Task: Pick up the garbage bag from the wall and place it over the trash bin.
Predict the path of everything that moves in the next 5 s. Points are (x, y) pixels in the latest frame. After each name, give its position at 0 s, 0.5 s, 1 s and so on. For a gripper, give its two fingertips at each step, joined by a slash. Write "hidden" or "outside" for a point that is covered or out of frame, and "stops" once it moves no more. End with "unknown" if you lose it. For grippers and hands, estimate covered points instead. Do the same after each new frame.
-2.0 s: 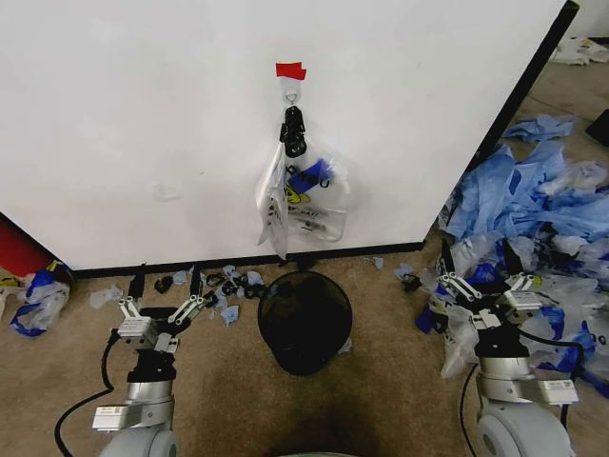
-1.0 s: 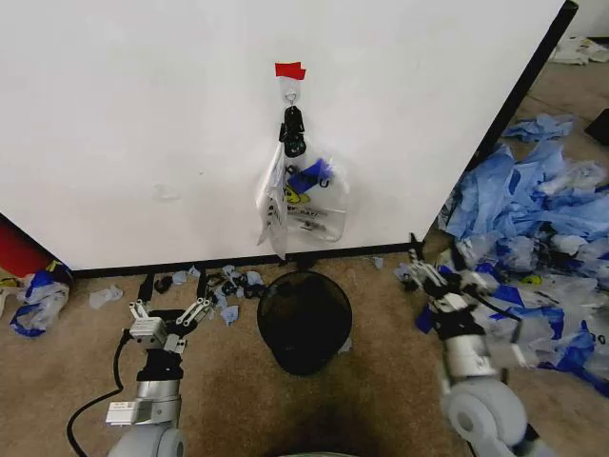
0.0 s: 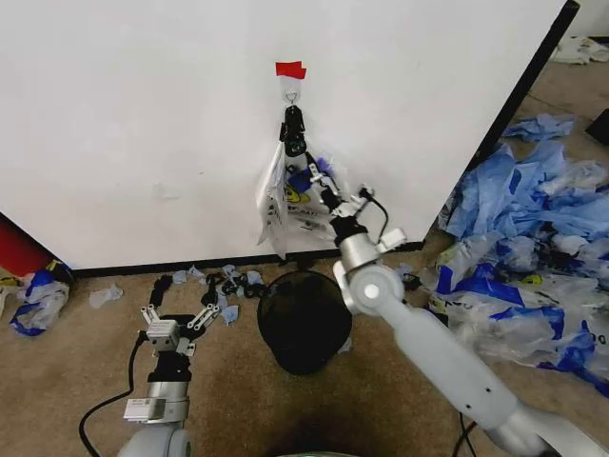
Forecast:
robot's left gripper: (165, 277)/(211, 276) (163, 279)/(209, 278) (163, 281)/(209, 280) (160, 284)/(206, 283) (165, 285)/(211, 284) (169, 287)/(214, 287) (170, 286)/(215, 286) (170, 288)/(215, 288) (172, 289)/(216, 289) (173, 287)/(218, 287) (179, 286)/(222, 285)
robot's right gripper: (323, 169)/(309, 153) (305, 161)/(292, 145) (294, 155)/(287, 145) (296, 149)/(291, 142) (302, 150)/(299, 146) (296, 143)/(296, 143) (296, 145)/(292, 140) (295, 145)/(290, 139) (296, 145)/(296, 145) (305, 157)/(305, 157) (320, 186)/(320, 186)

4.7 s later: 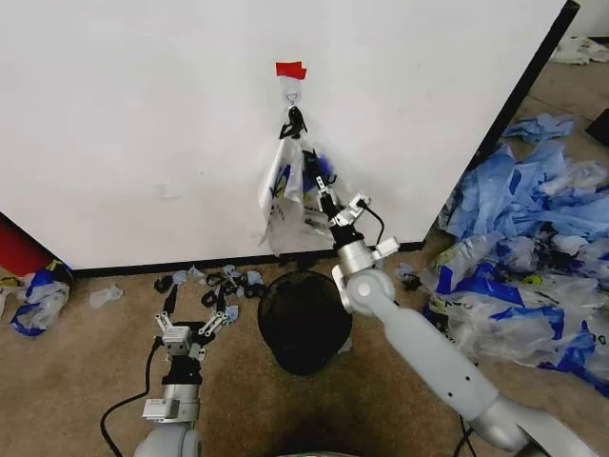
translucent plastic garbage bag with blue handles: (304, 196) (304, 195) (304, 193) (312, 199) (320, 206) (328, 214) (339, 221) (351, 228) (356, 233) (350, 235) (337, 233)
robot's left gripper: (175, 286)/(219, 286) (181, 284)/(223, 283) (185, 283)/(226, 282) (188, 281)/(229, 280) (174, 283)/(217, 282) (165, 281)/(209, 280) (158, 283)/(203, 281) (158, 287)/(203, 284) stops
robot's right gripper: (313, 162)/(313, 162) (322, 202)/(322, 202) (337, 234)/(337, 234) (357, 260)/(357, 260) (356, 281)/(356, 281) (373, 304)/(373, 304) (391, 328)/(391, 328) (407, 341)/(407, 341) (417, 339)/(417, 340) (401, 356)/(401, 356) (392, 328)/(392, 328)

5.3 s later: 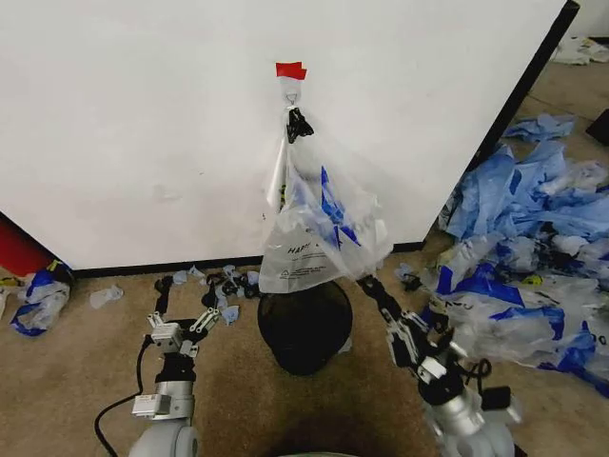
translucent plastic garbage bag with blue handles: (325, 227) (304, 220) (304, 214) (301, 213) (299, 214) (297, 214) (295, 214) (296, 214) (302, 213) (306, 213) (308, 213)
robot's left gripper: (168, 286)/(211, 283) (163, 279)/(206, 275) (157, 234)/(202, 232) (201, 233)/(233, 227) (197, 237)/(235, 237) (225, 232)/(258, 231) (248, 231)/(276, 228) (265, 223)/(292, 221) (278, 226)/(306, 225) (280, 227)/(308, 226) (285, 229)/(301, 228)
robot's right gripper: (380, 293)/(380, 293) (346, 264)/(346, 264) (333, 265)/(333, 265) (316, 270)/(315, 270) (309, 269)/(309, 269) (303, 278)/(303, 278) (294, 281)/(294, 281) (296, 280)/(296, 281) (301, 278)/(301, 278) (307, 276)/(307, 277) (308, 277)/(308, 277)

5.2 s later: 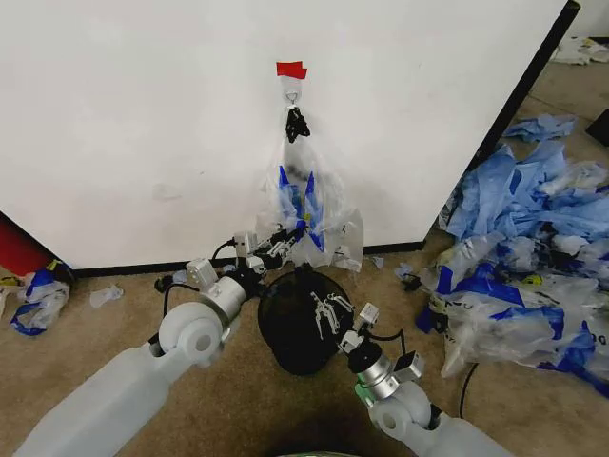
translucent plastic garbage bag with blue handles: (309, 212) (307, 211) (290, 209) stops
robot's left gripper: (288, 230)/(298, 230) (290, 229)/(290, 229) (264, 225)/(264, 225) (250, 230)/(250, 230) (253, 233)/(253, 233) (262, 235)/(262, 235) stops
robot's right gripper: (308, 277)/(308, 277) (310, 277)/(310, 277) (320, 271)/(320, 271) (347, 277)/(347, 277) (352, 271)/(347, 274) (367, 229)/(343, 245) (344, 218)/(322, 242) (314, 211)/(299, 230) (314, 218)/(300, 235) (319, 232)/(309, 244) (317, 238)/(315, 240)

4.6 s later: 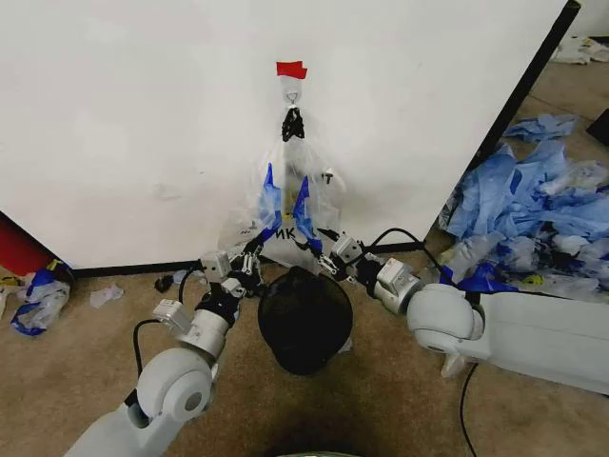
translucent plastic garbage bag with blue handles: (286, 211) (286, 212) (291, 210) (296, 208) (303, 206) (306, 209) (308, 210) (309, 214) (309, 219) (306, 221) (305, 223)
robot's left gripper: (260, 235)/(260, 235) (259, 236)/(259, 236) (257, 234)/(257, 234) (250, 226)/(250, 226) (238, 216)/(238, 216) (225, 212)/(225, 212) (221, 233)/(221, 233) (207, 236)/(207, 236) (201, 244)/(201, 244) (187, 243)/(187, 243) (179, 244)/(180, 244)
robot's right gripper: (319, 232)/(309, 243) (317, 240)/(317, 240) (327, 230)/(327, 230) (355, 210)/(355, 210) (386, 209)/(386, 209) (393, 216)/(393, 216) (400, 235)/(400, 235) (412, 235)/(411, 235) (415, 246)/(415, 246) (423, 255)/(423, 255) (429, 264)/(428, 265)

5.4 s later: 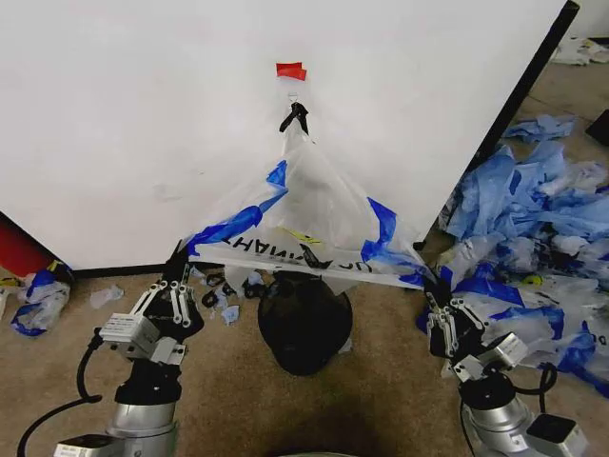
translucent plastic garbage bag with blue handles: (304, 225) (307, 251) (314, 266) (324, 276) (312, 276) (294, 274) (299, 280) (310, 288) (316, 298) (314, 309) (313, 312)
robot's left gripper: (174, 242)/(174, 242) (171, 255)/(171, 255) (176, 257)/(176, 257) (203, 271)/(203, 271) (203, 272)/(203, 272) (200, 271)/(201, 271) (202, 272)/(202, 272) (215, 282)/(215, 282) (225, 298)/(225, 298) (229, 311)/(229, 311) (230, 310)/(230, 310)
robot's right gripper: (433, 269)/(433, 270) (437, 271)/(436, 272) (444, 262)/(444, 262) (452, 266)/(452, 266) (415, 265)/(414, 266) (374, 267)/(373, 267) (384, 278)/(384, 278) (407, 290)/(407, 290) (410, 300)/(410, 300) (404, 309)/(404, 309) (396, 306)/(396, 306)

